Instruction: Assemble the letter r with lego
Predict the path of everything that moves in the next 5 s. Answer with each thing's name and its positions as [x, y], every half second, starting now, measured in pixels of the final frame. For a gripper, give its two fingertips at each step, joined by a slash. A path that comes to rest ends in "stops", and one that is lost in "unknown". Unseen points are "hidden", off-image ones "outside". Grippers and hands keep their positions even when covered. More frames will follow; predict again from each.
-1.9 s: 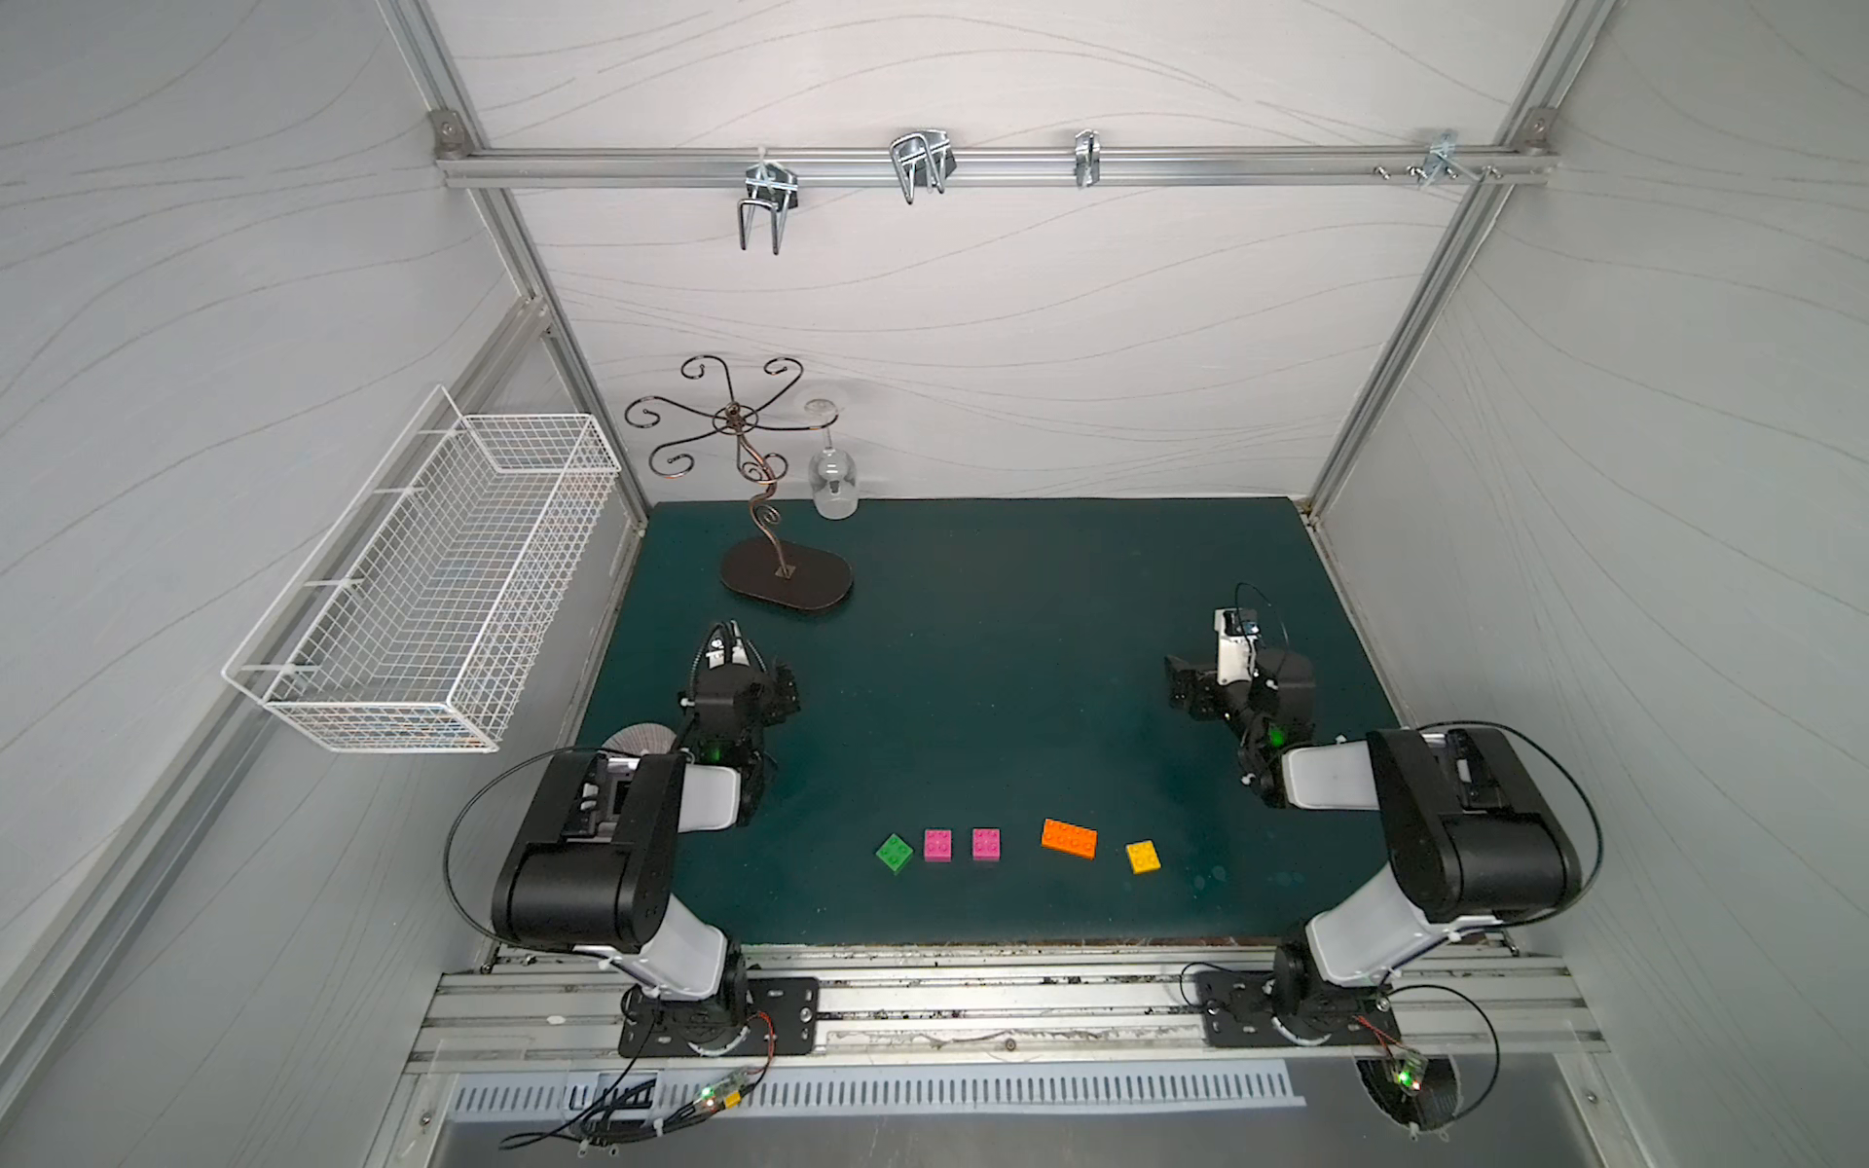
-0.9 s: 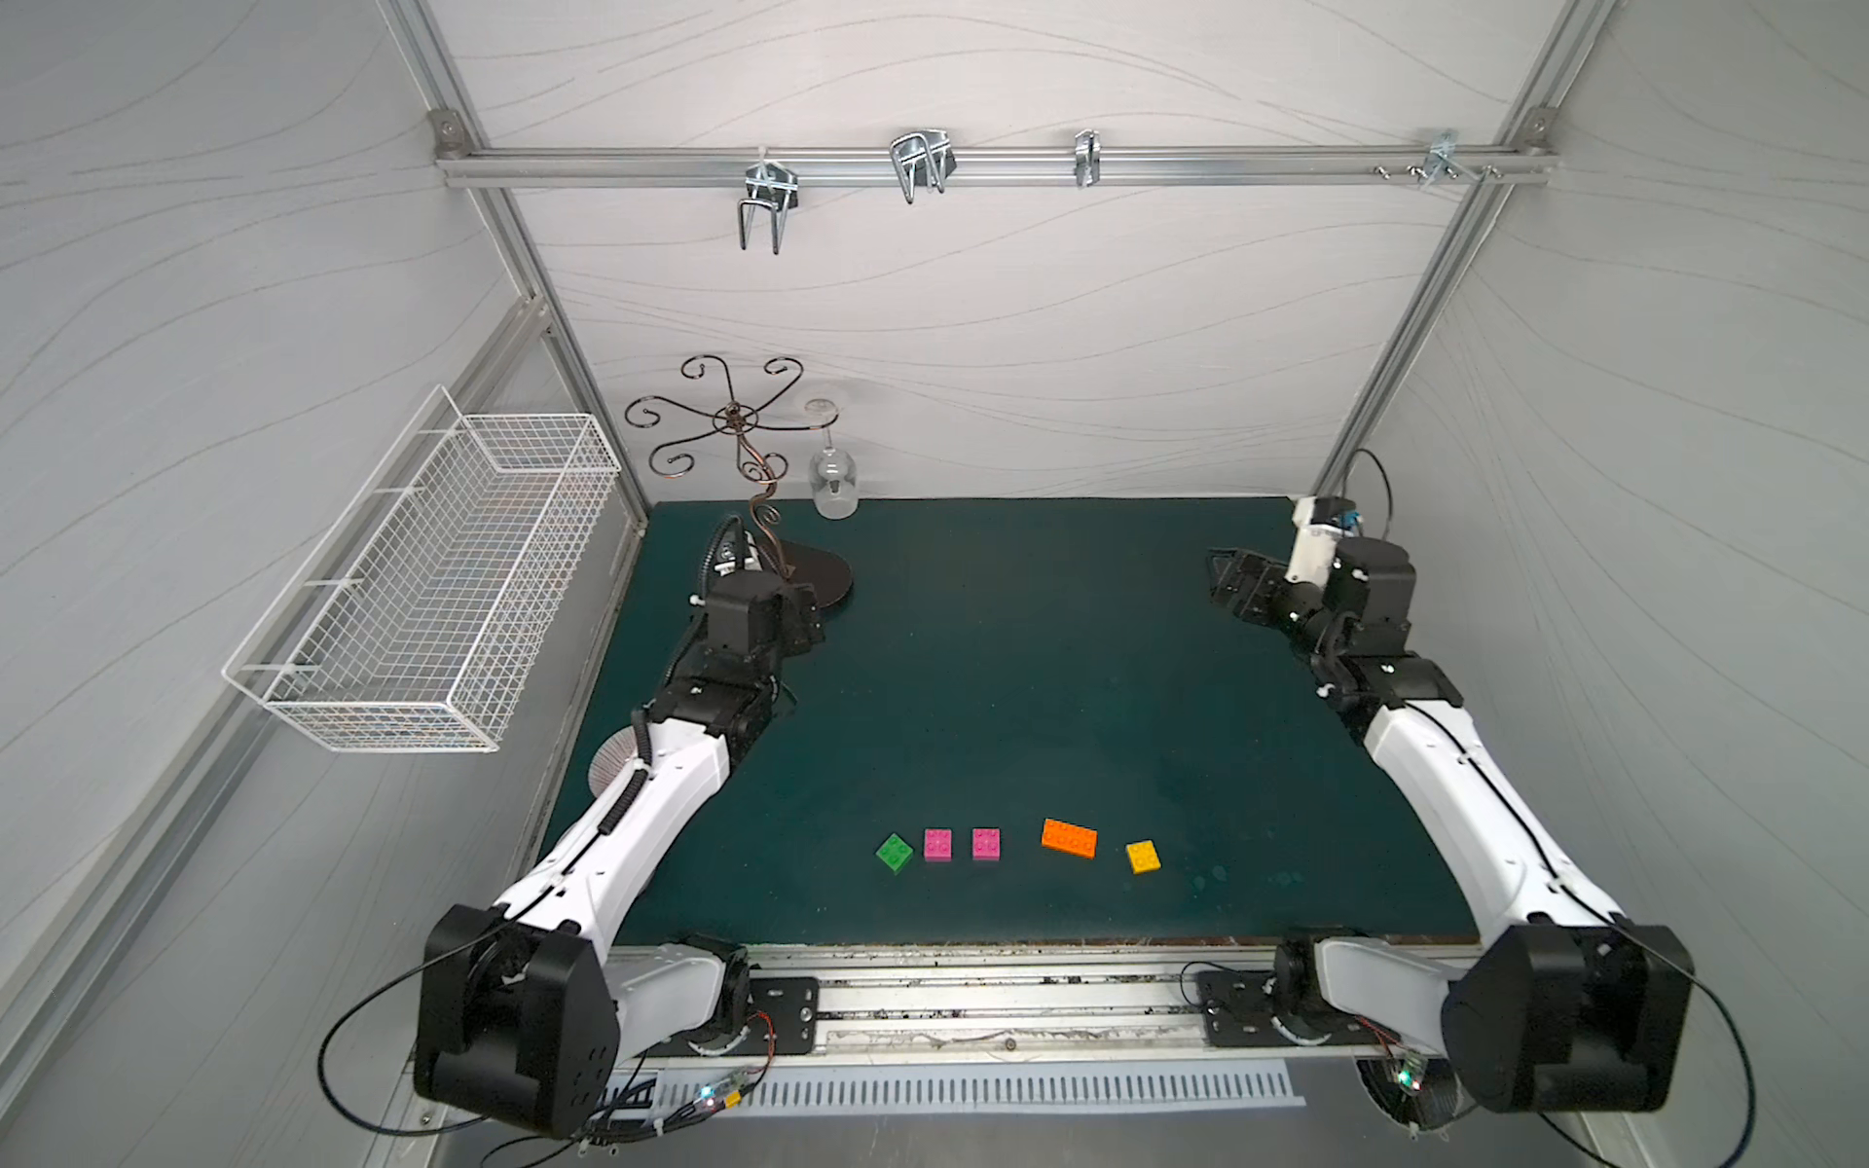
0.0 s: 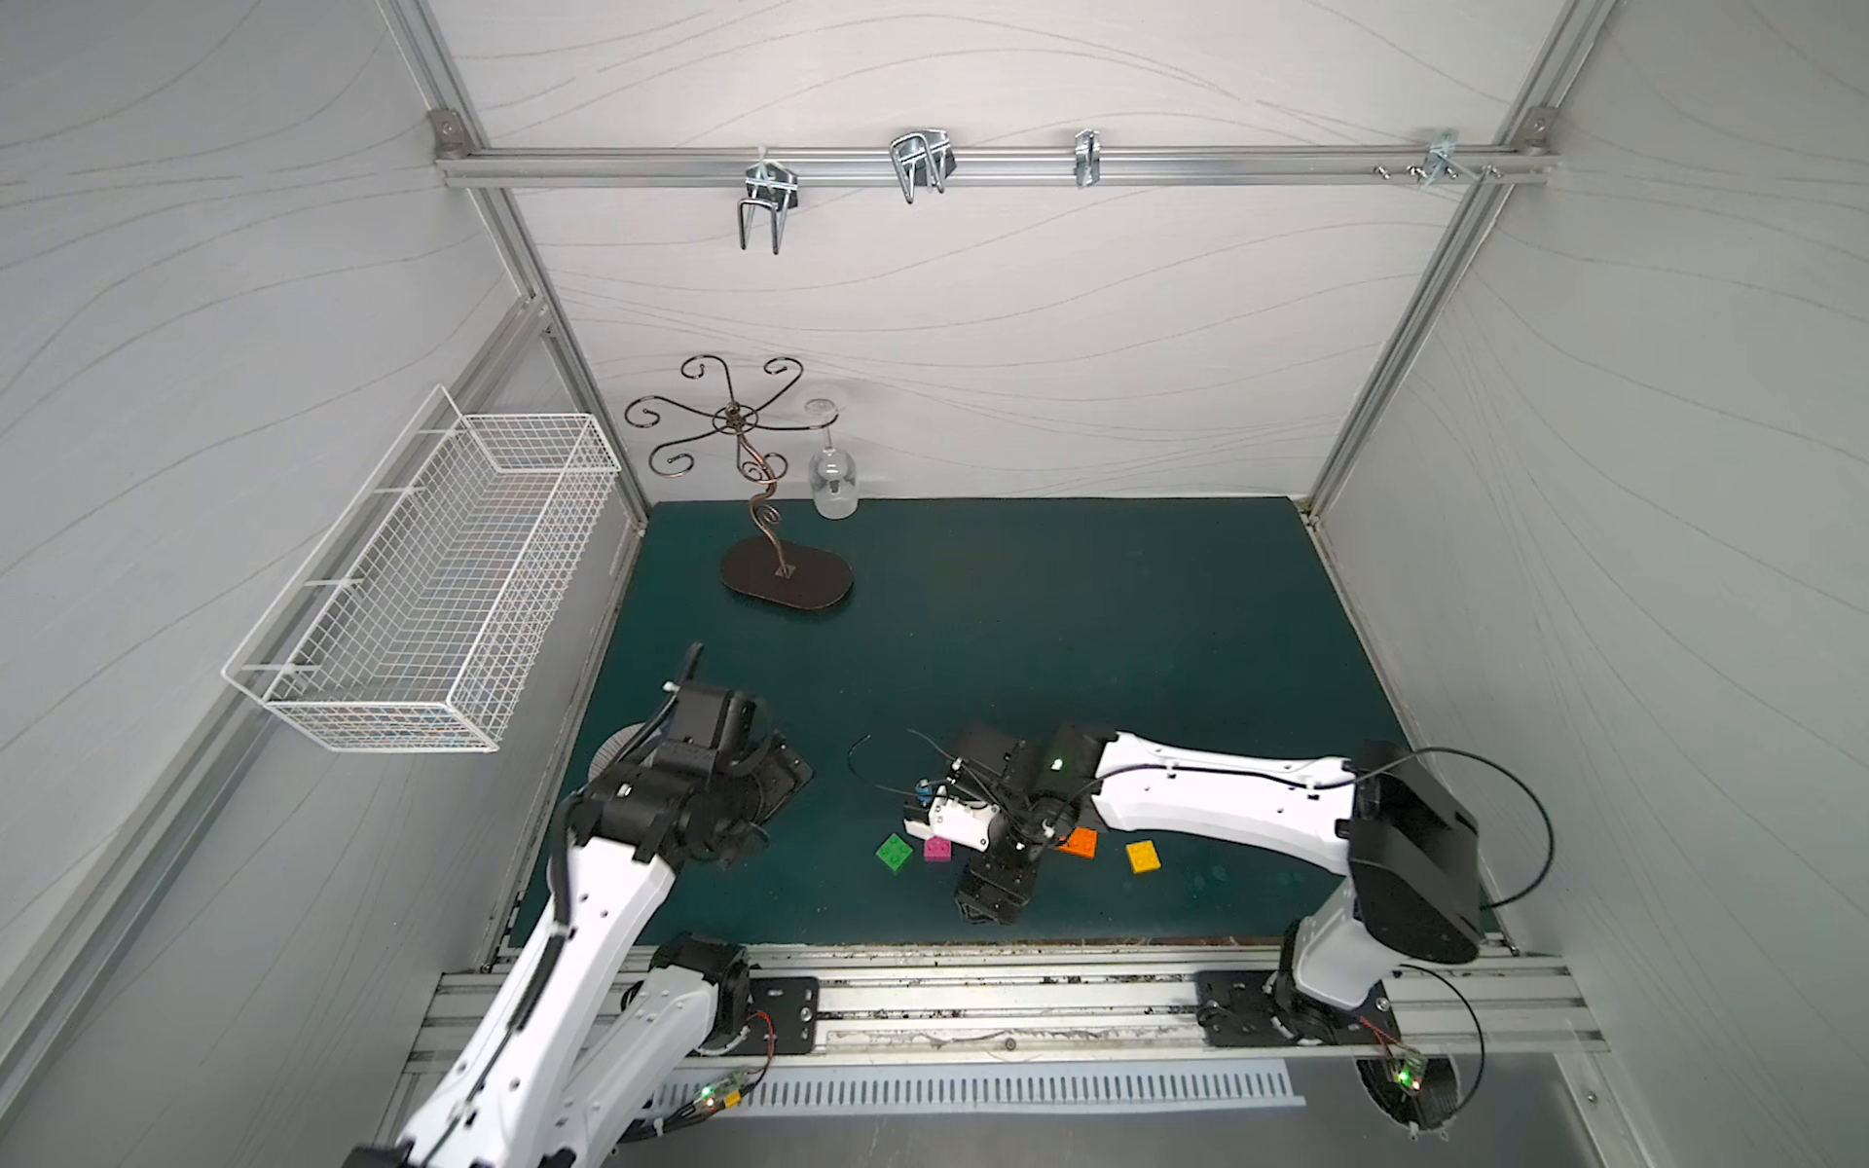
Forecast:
left gripper: [783, 745]/[809, 774] [730, 806]/[744, 833] [726, 813]/[741, 838] [724, 820]/[739, 843] [722, 828]/[736, 849] [719, 829]/[734, 852] [716, 832]/[731, 853] [713, 832]/[728, 853] [707, 837]/[722, 855] stops
right gripper: [964, 908]/[1005, 920] [923, 887]/[958, 896] [923, 875]/[958, 881] [923, 863]/[958, 869] [921, 859]/[958, 865] [922, 856]/[955, 860] [921, 849]/[953, 854] [897, 827]/[925, 845] [886, 839]/[912, 859] [876, 844]/[902, 864] [870, 847]/[896, 867]

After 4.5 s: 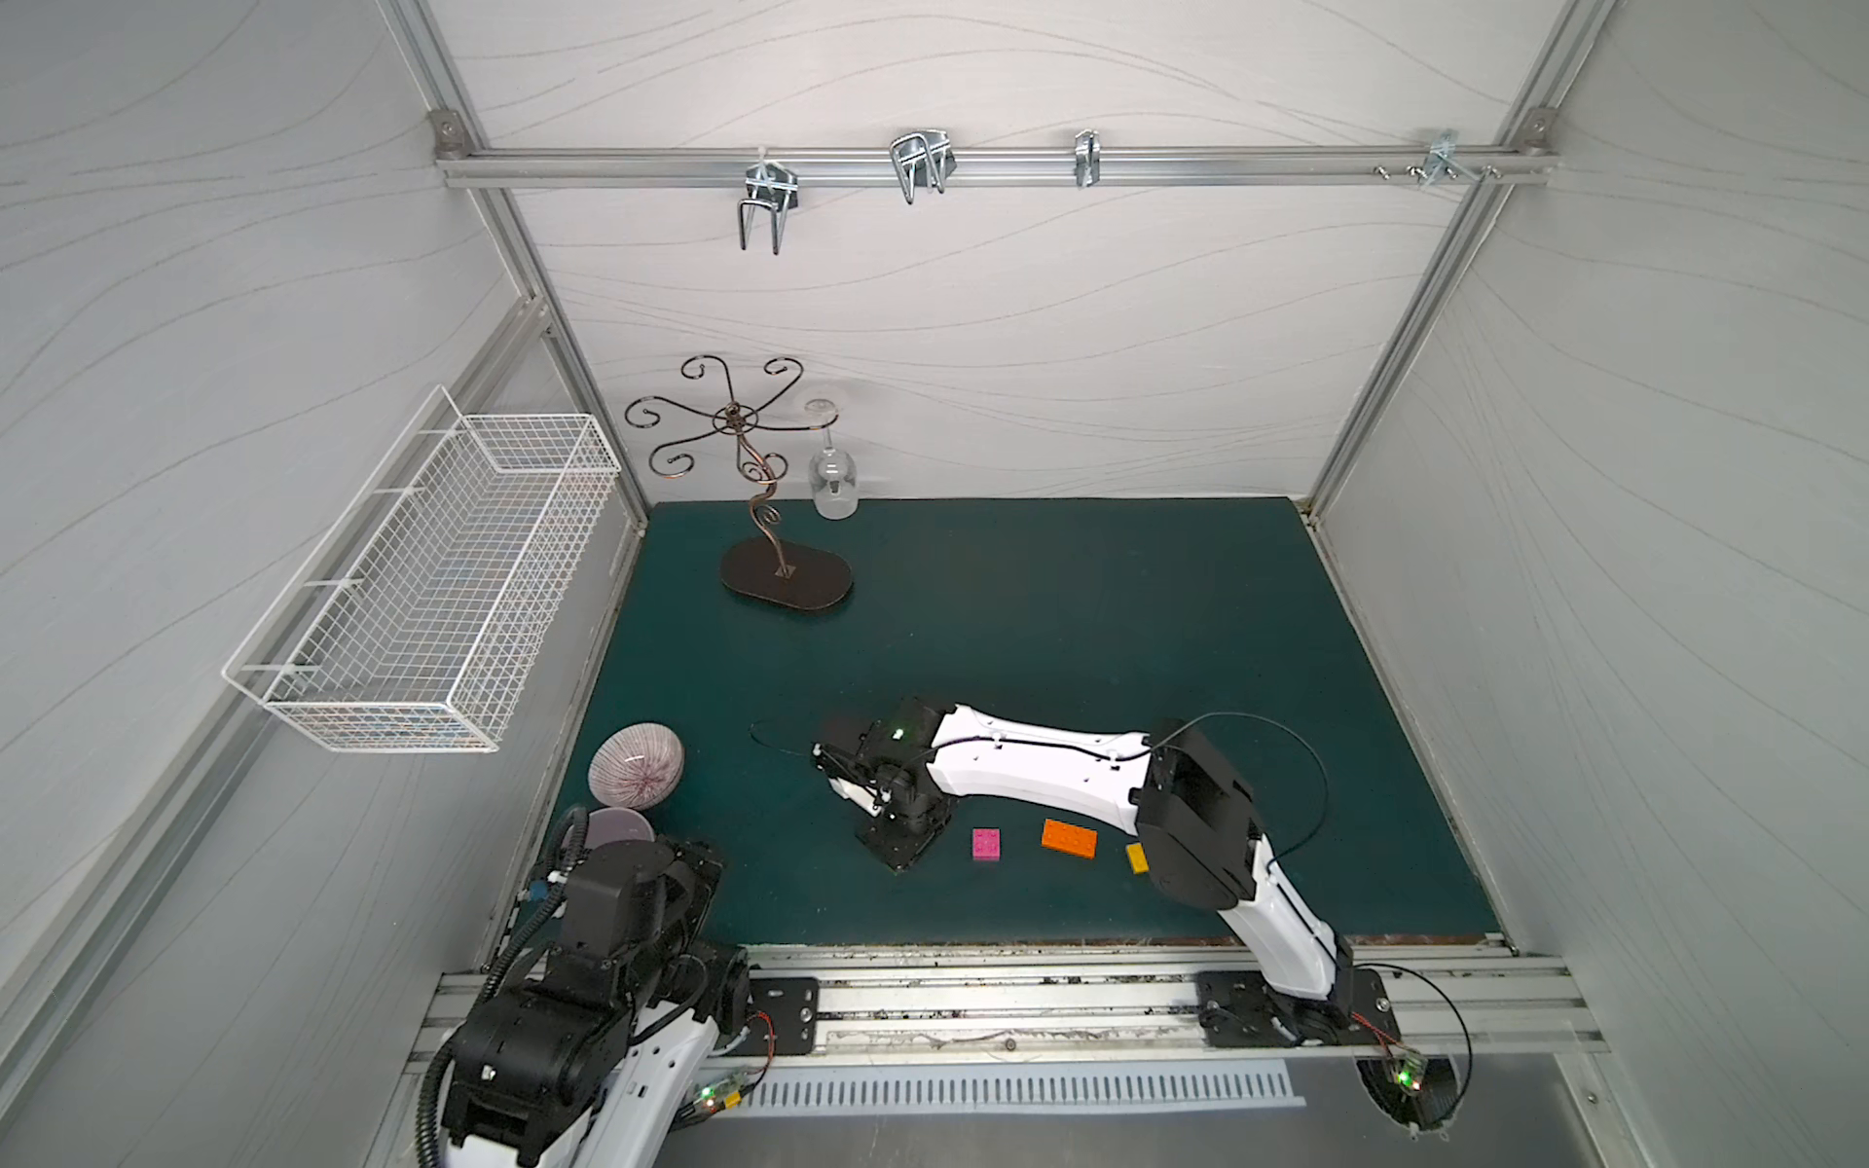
left gripper: [704, 841]/[718, 858] [701, 844]/[718, 862] [698, 844]/[715, 864] [696, 846]/[713, 864] [695, 847]/[712, 864] [695, 847]/[712, 864] [696, 845]/[714, 863] [710, 836]/[728, 858] [753, 826]/[775, 853] [781, 818]/[805, 848] [785, 810]/[811, 842]
right gripper: [876, 844]/[902, 864] [870, 847]/[896, 867] [867, 850]/[894, 870] [867, 852]/[894, 872] [868, 853]/[894, 874] [869, 858]/[896, 881] [876, 839]/[905, 867] [916, 752]/[945, 789] [957, 775]/[984, 809] [1000, 801]/[1025, 831] [1048, 832]/[1069, 856]

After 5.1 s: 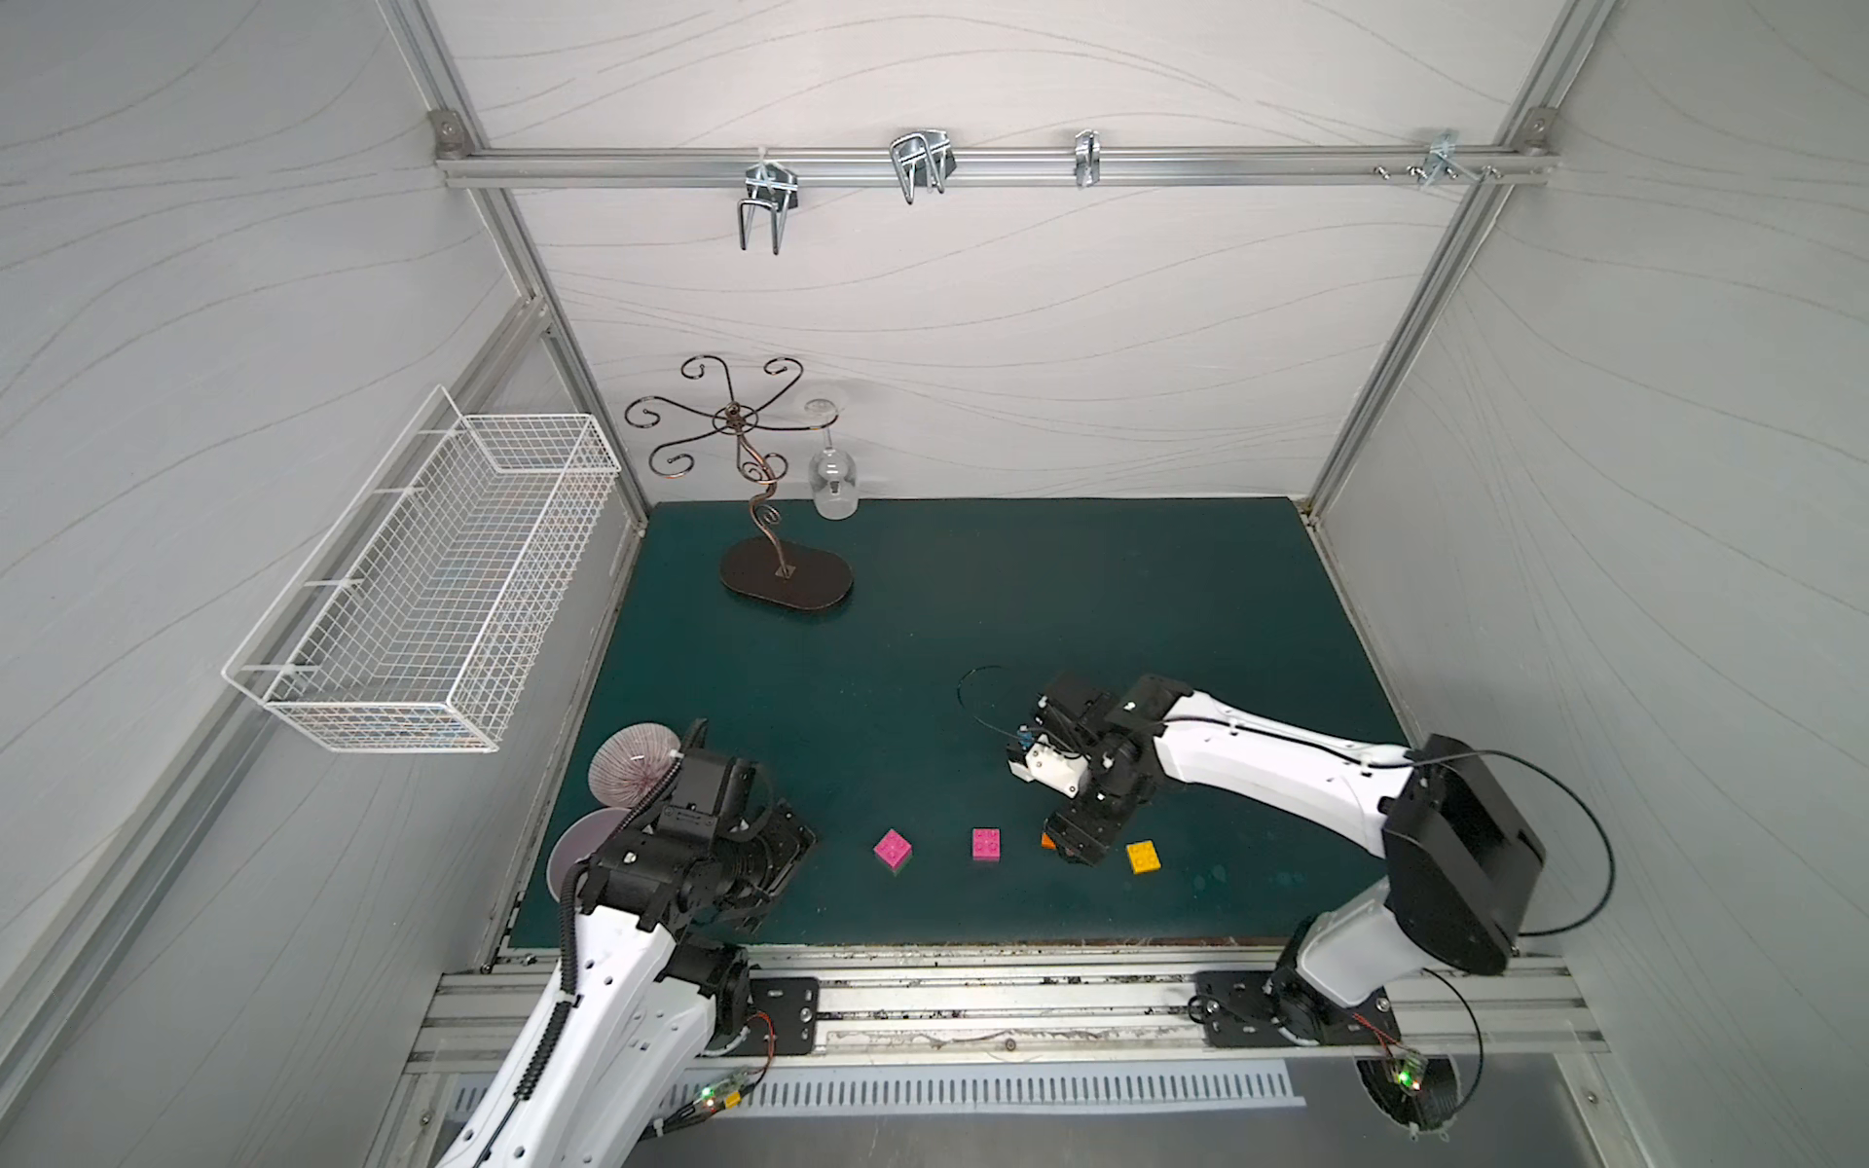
long orange lego brick: [1069, 838] [1069, 838] [1069, 838] hidden hidden [1071, 834] [1089, 839] [1133, 876] [1123, 870] stops
right gripper: [1057, 838]/[1078, 861] [1069, 823]/[1075, 858] [1069, 823]/[1069, 861] [1069, 823]/[1066, 856] [1069, 823]/[1066, 856] [1077, 819]/[1074, 851] [1098, 824]/[1095, 857] [1150, 861]/[1150, 893] [1143, 855]/[1143, 888] stops

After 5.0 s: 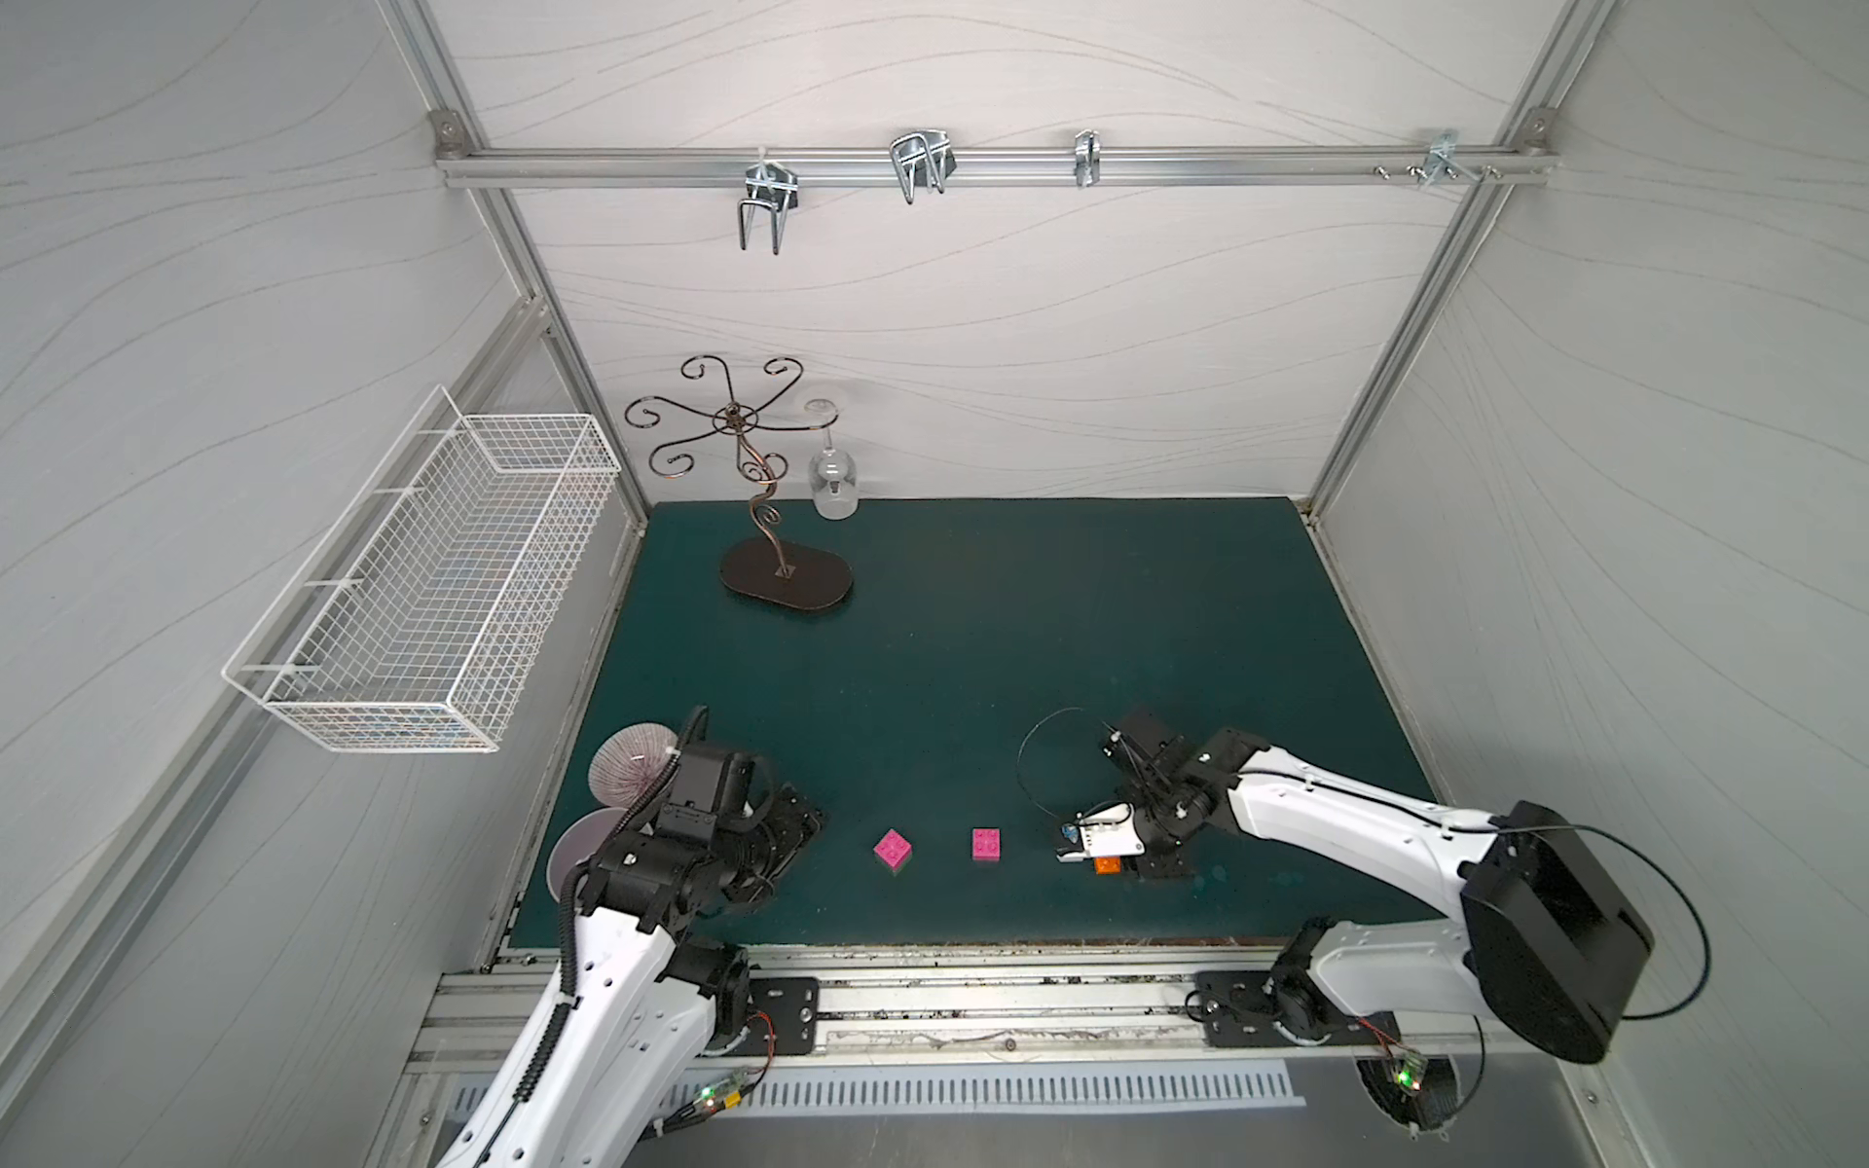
long orange lego brick: [1121, 858] [1118, 858] [1112, 855] [1110, 853] [1111, 849] [1107, 828] [1038, 840] [998, 836] stops
right gripper: [1139, 844]/[1139, 876] [1136, 844]/[1136, 876] [1130, 841]/[1129, 873] [1127, 838]/[1124, 870] [1128, 835]/[1125, 867] [1124, 813]/[1121, 846] [1053, 826]/[1053, 860] [1010, 821]/[1010, 853] stops

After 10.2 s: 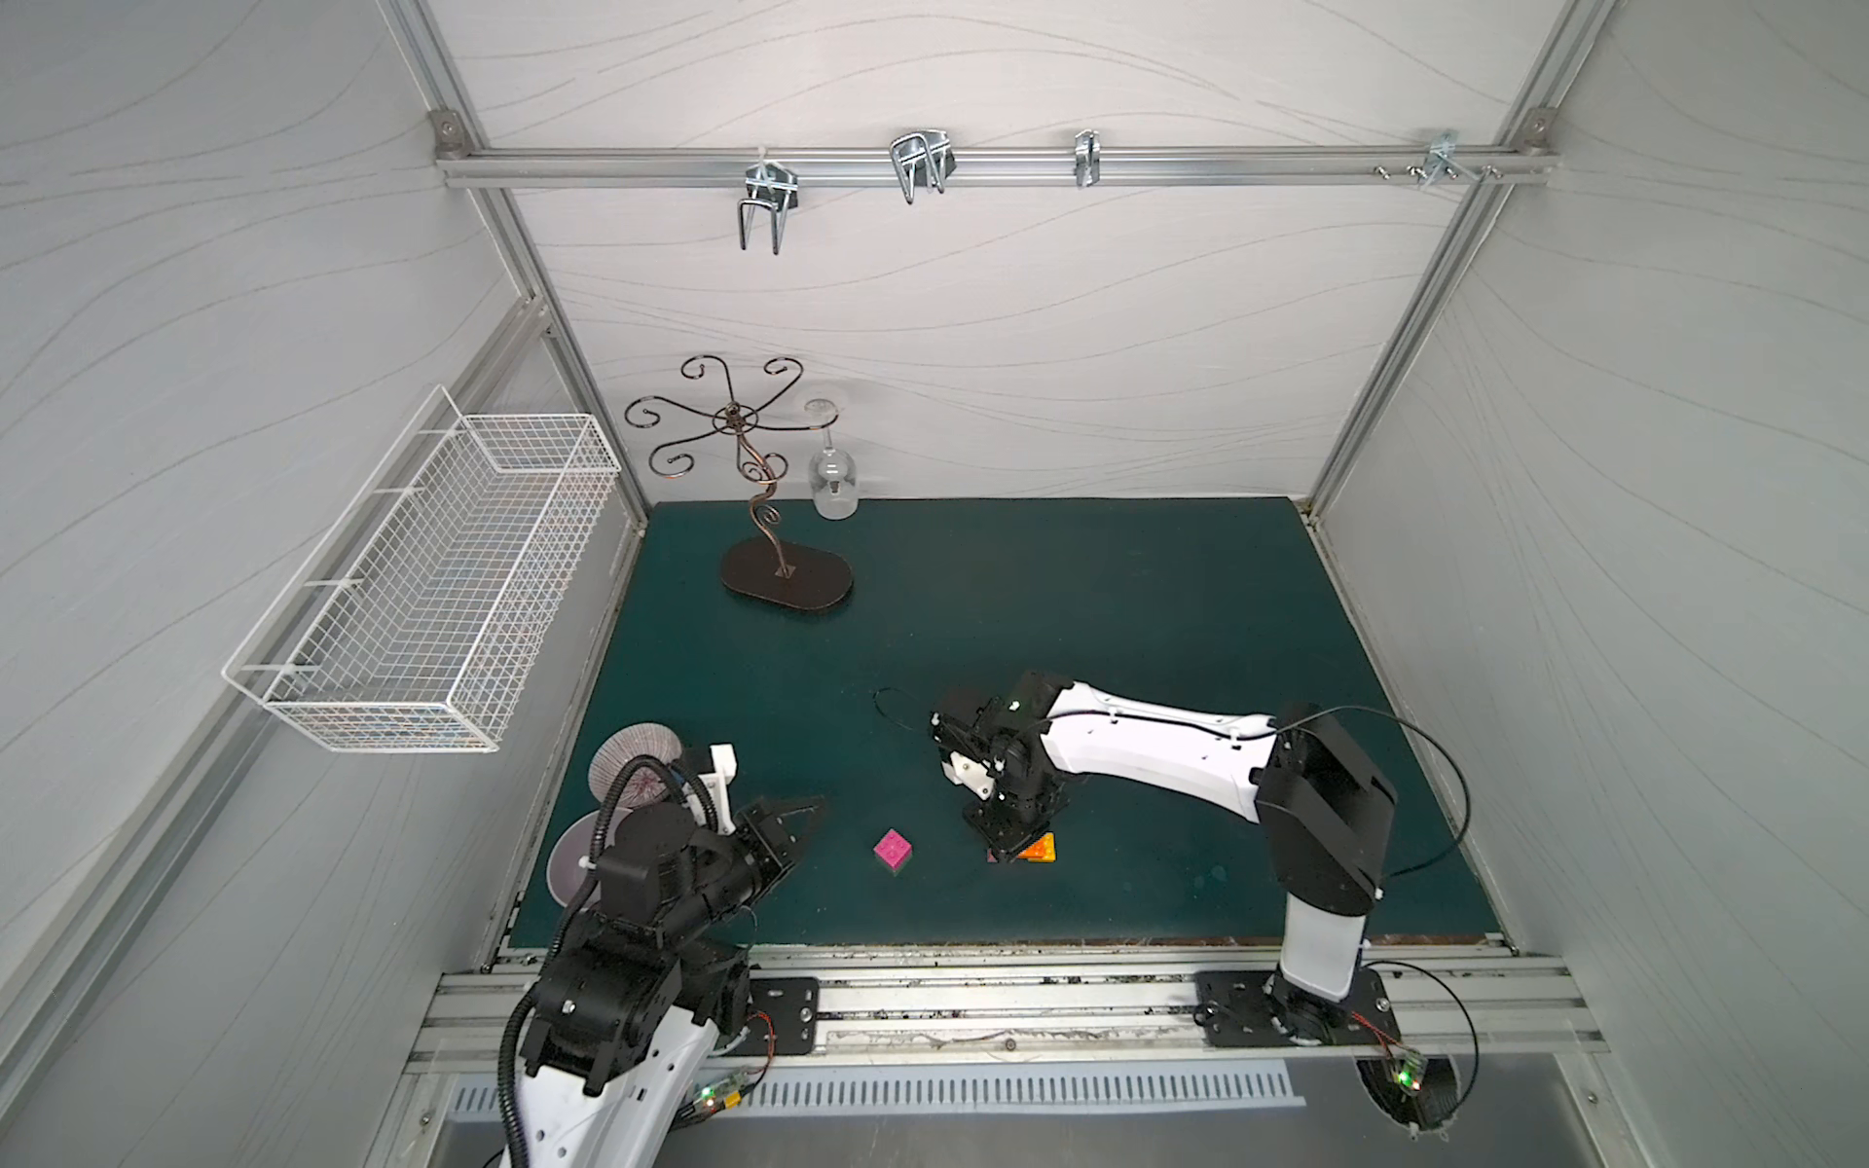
right gripper: [981, 835]/[1002, 858] [975, 832]/[996, 856] [971, 830]/[991, 853] [965, 834]/[985, 857] [964, 828]/[986, 852] [1004, 832]/[1030, 856] [1047, 851]/[1067, 877] [1031, 834]/[1031, 869] [1016, 832]/[1016, 867] stops

